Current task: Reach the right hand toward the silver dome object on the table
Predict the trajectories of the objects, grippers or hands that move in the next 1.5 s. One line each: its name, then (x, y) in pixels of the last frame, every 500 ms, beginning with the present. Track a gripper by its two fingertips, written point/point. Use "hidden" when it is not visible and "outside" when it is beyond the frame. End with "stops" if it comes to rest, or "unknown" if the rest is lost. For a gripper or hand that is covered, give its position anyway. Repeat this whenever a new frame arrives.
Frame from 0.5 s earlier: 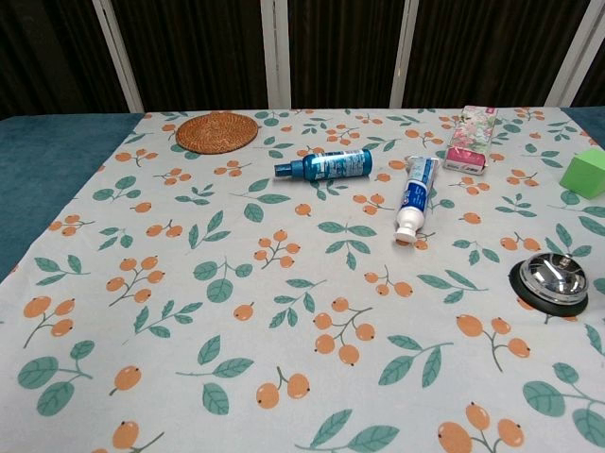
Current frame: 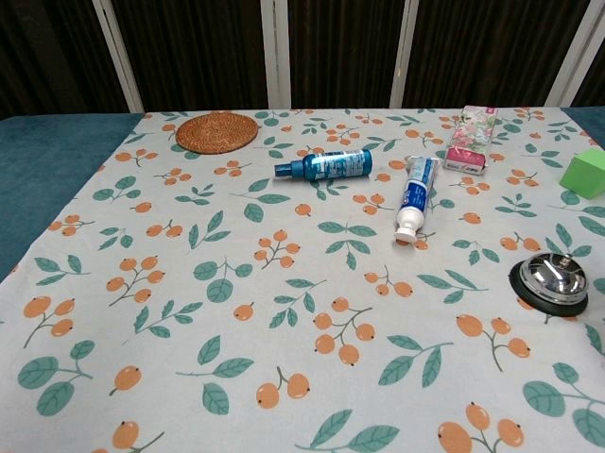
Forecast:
orange-fingered gripper: outside (555, 212)/(559, 209) (551, 231)/(555, 228) (548, 260)/(554, 257)

